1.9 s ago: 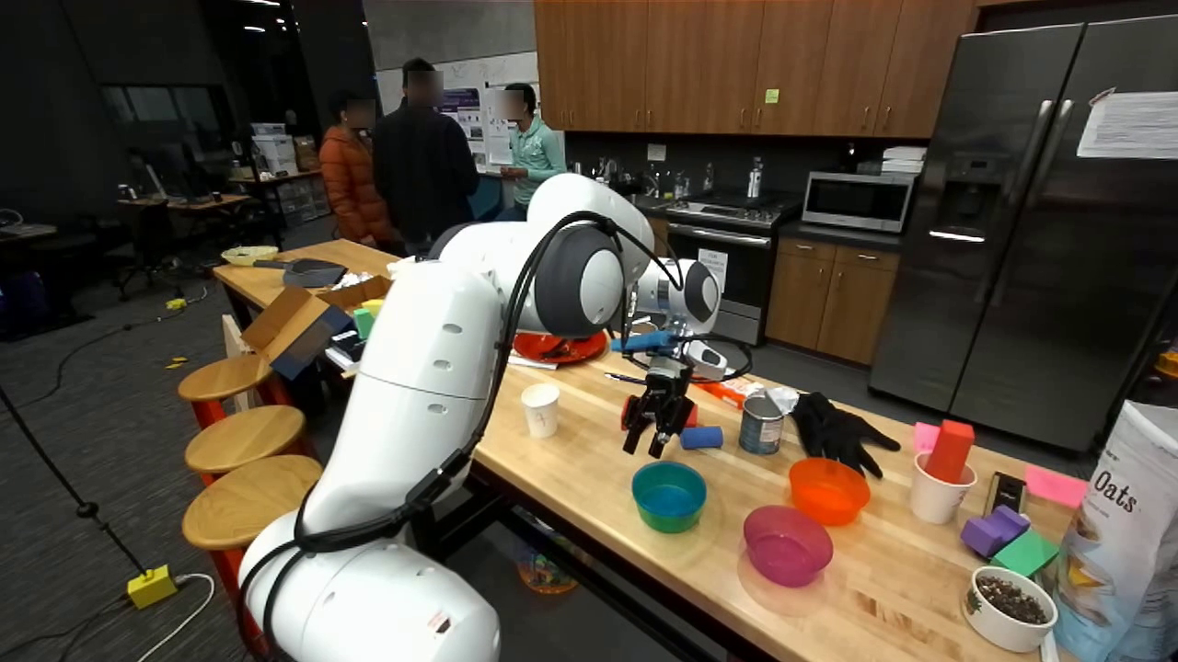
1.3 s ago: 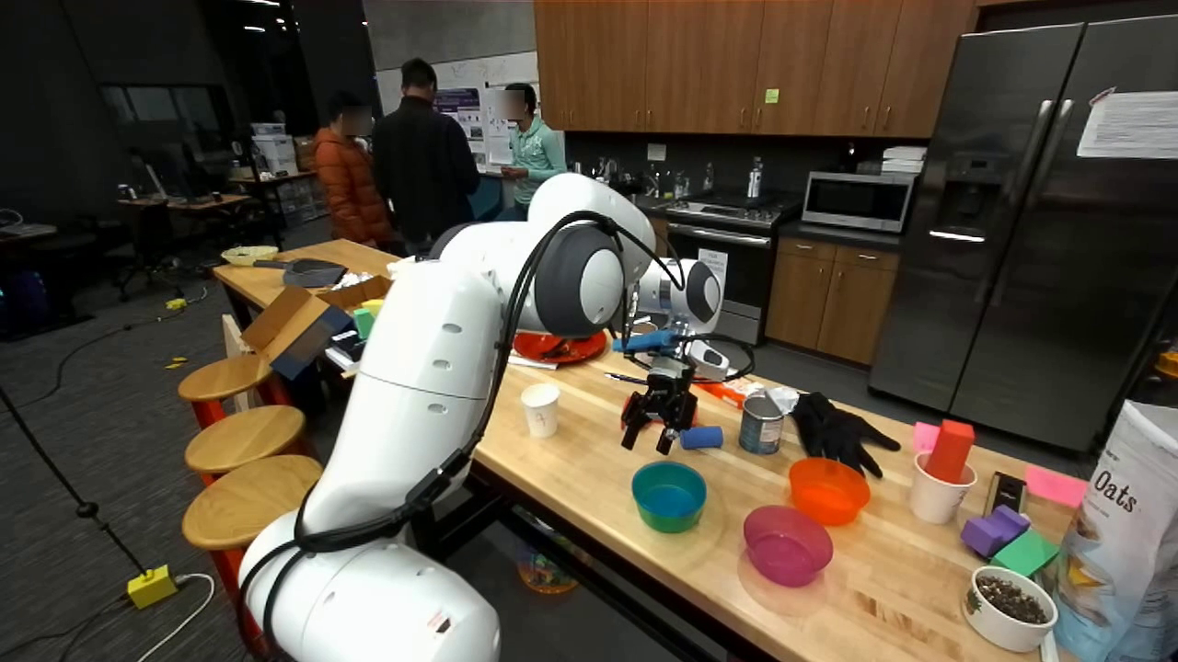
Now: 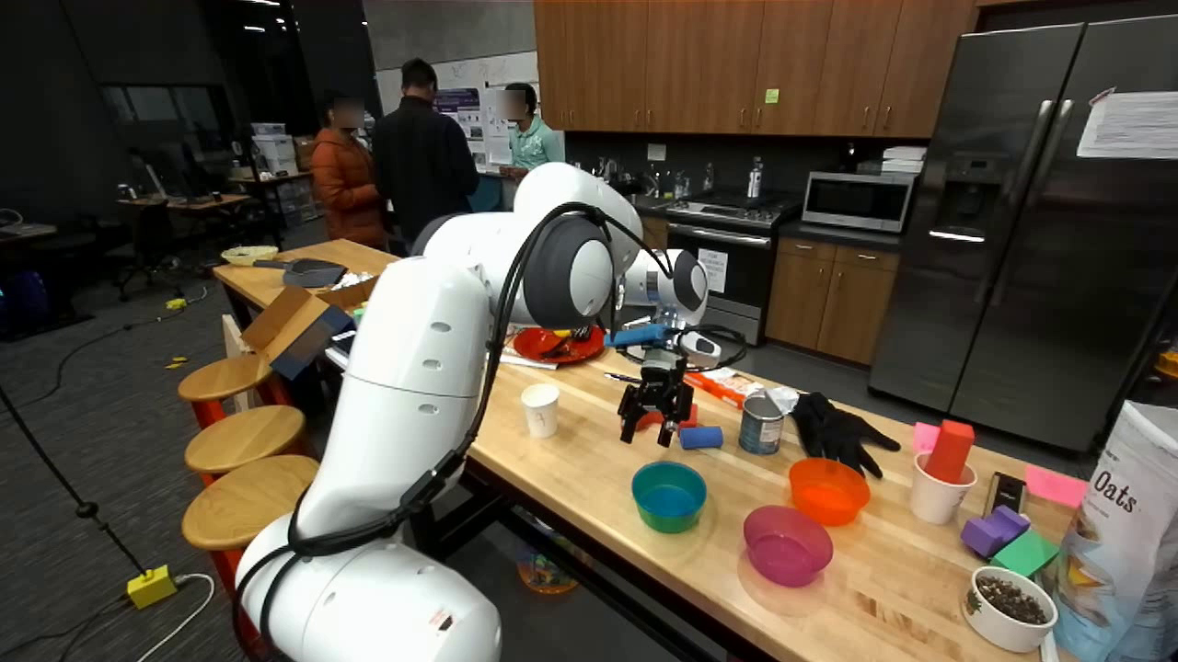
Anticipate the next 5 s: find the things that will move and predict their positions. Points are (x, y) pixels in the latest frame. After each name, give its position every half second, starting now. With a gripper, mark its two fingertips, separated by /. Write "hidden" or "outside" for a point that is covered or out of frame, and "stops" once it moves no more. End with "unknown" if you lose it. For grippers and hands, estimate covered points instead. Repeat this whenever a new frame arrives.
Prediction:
nested blue and green bowls: (668, 496) (668, 496) (668, 496) (668, 496) (662, 493) (655, 489) (659, 485) (678, 475) (688, 469) (684, 486) (692, 528)
gripper: (662, 446)/(627, 443) (658, 461)/(622, 455) (655, 468)/(619, 460) (652, 471)/(616, 461) (639, 474)/(619, 468) (626, 472)/(623, 471) (627, 472)/(625, 471) (656, 461)/(654, 460) (659, 458)/(657, 457) (657, 465)/(655, 464) (669, 507)/(668, 505)

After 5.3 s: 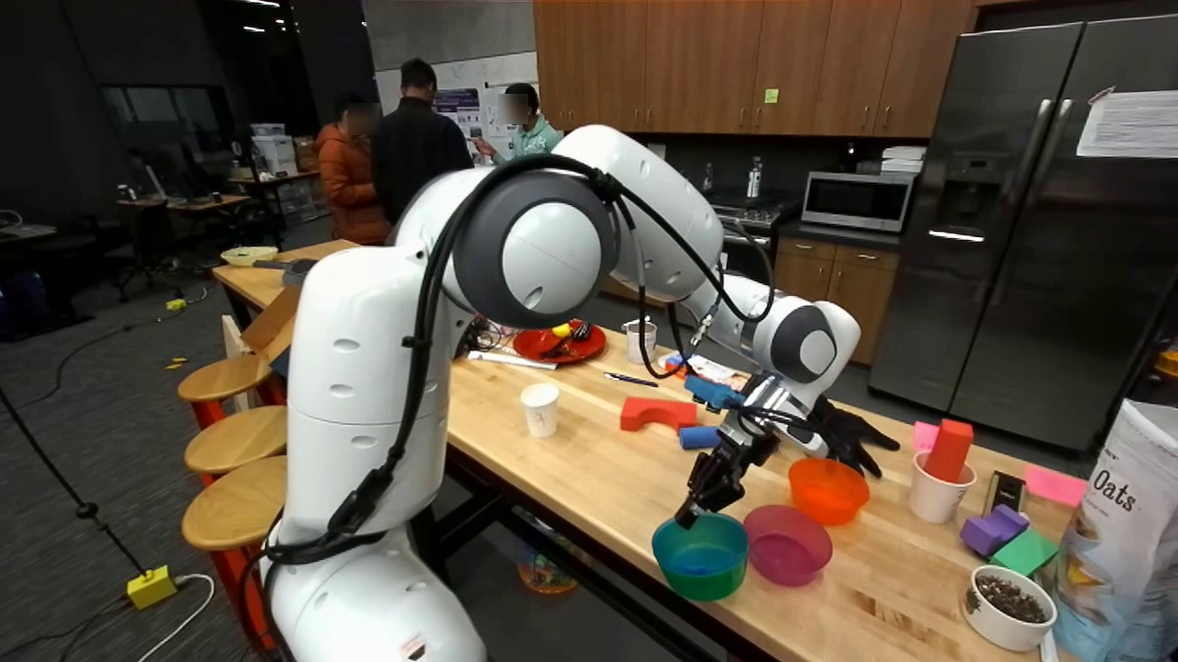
nested blue and green bowls: (701, 555) (716, 563) (730, 571) (756, 571) (829, 538) (827, 534) (815, 546) (819, 548) (824, 534) (821, 508) (792, 499)
gripper: (680, 525)/(679, 523) (691, 530)/(690, 528) (691, 533)/(690, 531) (745, 545)/(745, 543) (818, 508)/(817, 506) (795, 498)/(793, 495) (782, 517)/(779, 514) (785, 516)/(783, 513) (793, 507)/(790, 504) (786, 473)/(783, 471) (757, 465)/(754, 463)

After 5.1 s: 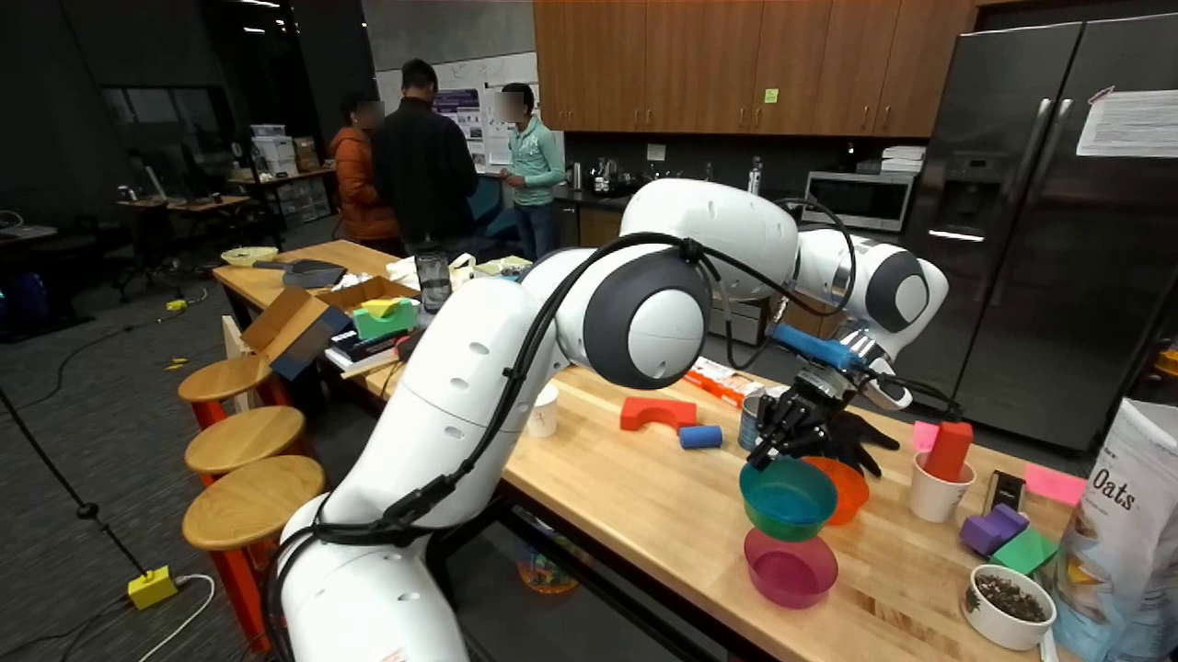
nested blue and green bowls: (788, 498) (780, 516) (785, 521) (790, 521) (791, 522) (791, 529) (789, 542) stops
gripper: (754, 468)/(752, 466) (743, 485)/(741, 483) (758, 489)/(756, 487) (765, 489)/(763, 487) (768, 491)/(767, 489) (768, 495)/(766, 493) (773, 506)/(761, 489) (782, 507)/(762, 479) (775, 501)/(755, 474) (766, 508)/(747, 483) (762, 527)/(742, 502)

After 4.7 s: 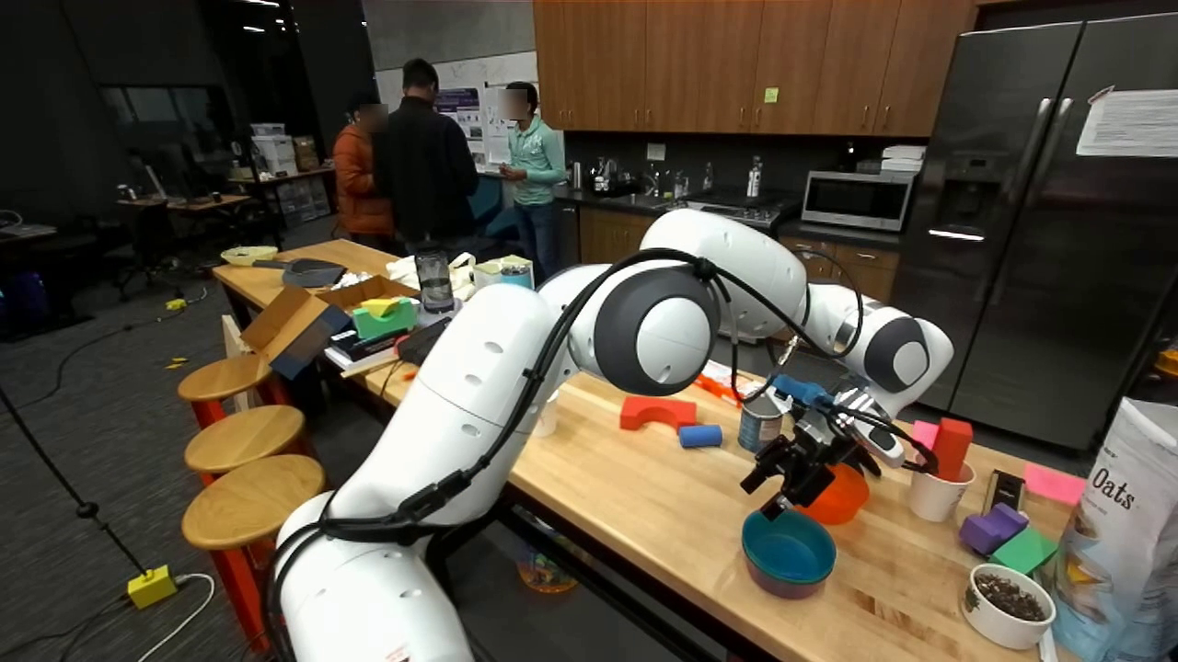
nested blue and green bowls: (788, 550) (788, 550) (788, 550) (788, 550) (788, 550) (782, 548) (777, 547) (796, 535) (831, 516) (854, 489) (872, 482)
pink bowl: (788, 555) (788, 555) (788, 555) (788, 555) (788, 555) (782, 555) (777, 554) (797, 543) (833, 526) (854, 499) (872, 491)
gripper: (764, 516)/(744, 491) (762, 528)/(743, 503) (755, 527)/(746, 515) (762, 529)/(749, 512) (763, 532)/(749, 514) (754, 539)/(745, 527) (752, 533)/(751, 531) (773, 516)/(772, 514) (810, 496)/(808, 493) (823, 468)/(819, 465) (825, 465)/(820, 463)

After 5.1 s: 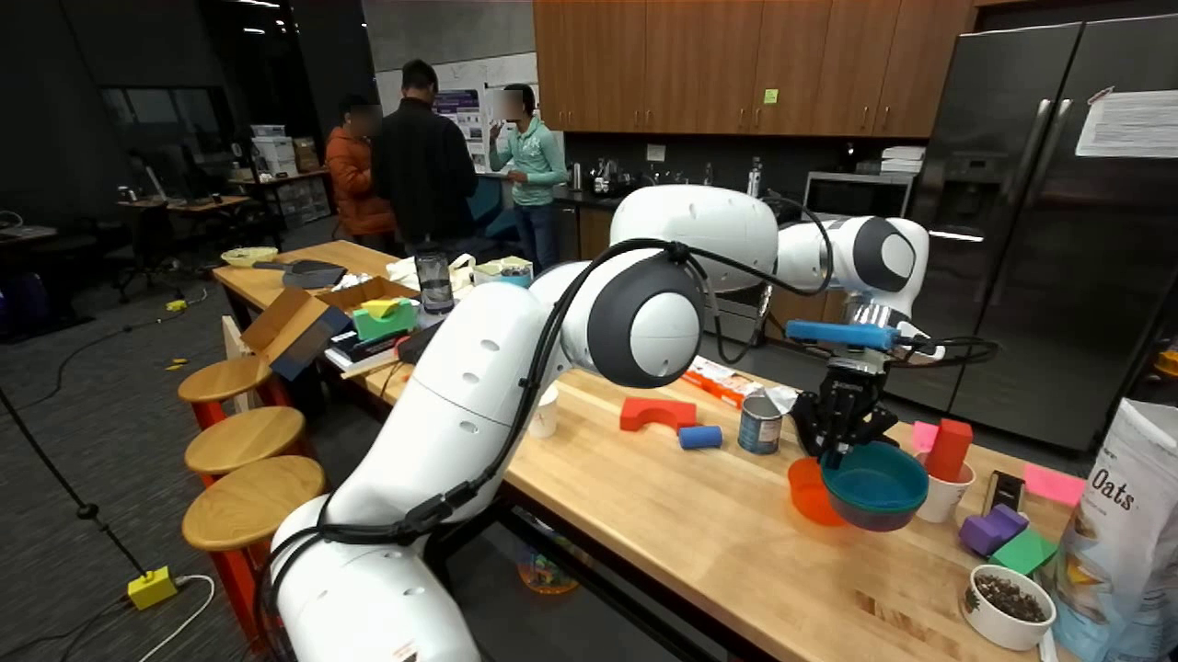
nested blue and green bowls: (874, 482) (909, 487) (910, 479) (909, 452) (909, 421) (895, 406) (882, 392) (849, 397) (832, 412) (818, 425) (823, 418)
pink bowl: (874, 491) (909, 494) (910, 487) (909, 458) (909, 427) (895, 412) (882, 397) (849, 402) (832, 417) (818, 431) (823, 425)
gripper: (830, 468)/(824, 466) (867, 485)/(860, 484) (865, 483)/(858, 483) (876, 450)/(870, 451) (877, 434)/(870, 435) (862, 409)/(856, 411) (849, 409)/(844, 411) (822, 410)/(817, 412) (793, 431)/(788, 433) (786, 437)/(781, 439) (794, 421)/(788, 423)

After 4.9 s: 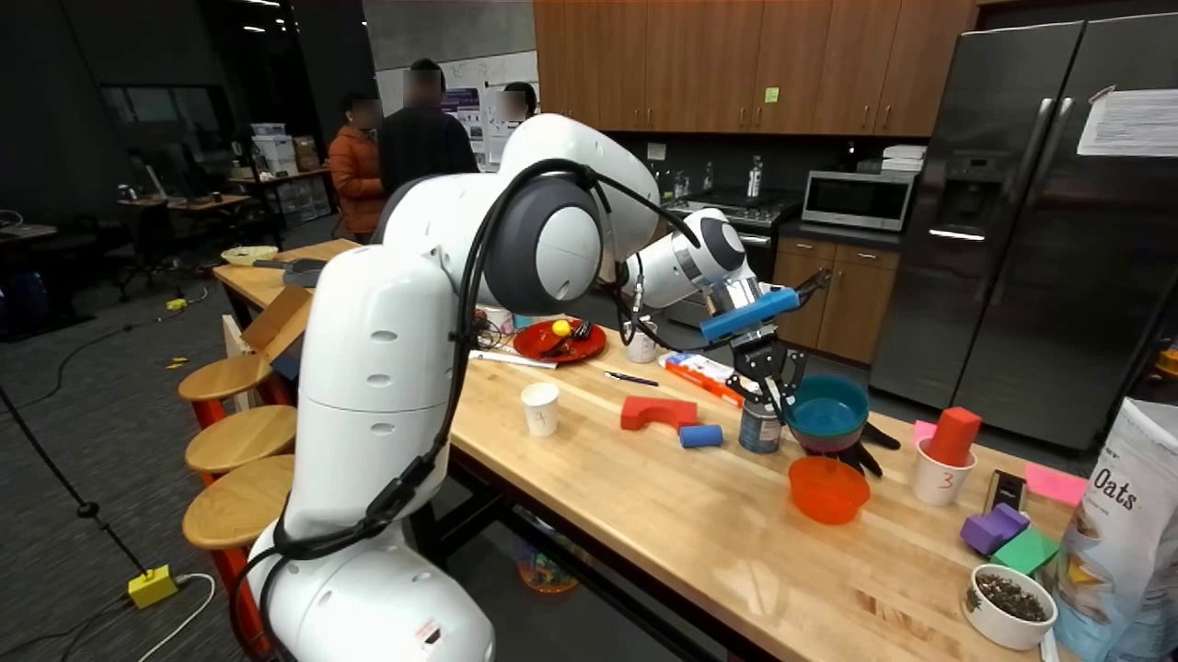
nested blue and green bowls: (825, 412) (820, 435) (819, 474) (826, 473) (837, 460) (848, 464) (856, 471) (861, 466) (870, 448) (857, 442) (834, 459)
pink bowl: (825, 419) (820, 442) (819, 482) (826, 480) (837, 468) (848, 471) (856, 478) (861, 473) (870, 454) (857, 447) (834, 464)
gripper: (793, 423)/(788, 425) (788, 440)/(782, 441) (784, 481)/(778, 481) (789, 481)/(782, 482) (800, 462)/(794, 463) (811, 474)/(804, 475) (821, 480)/(815, 481) (825, 480)/(818, 480) (838, 460)/(831, 461) (827, 449)/(821, 450) (801, 469)/(795, 470)

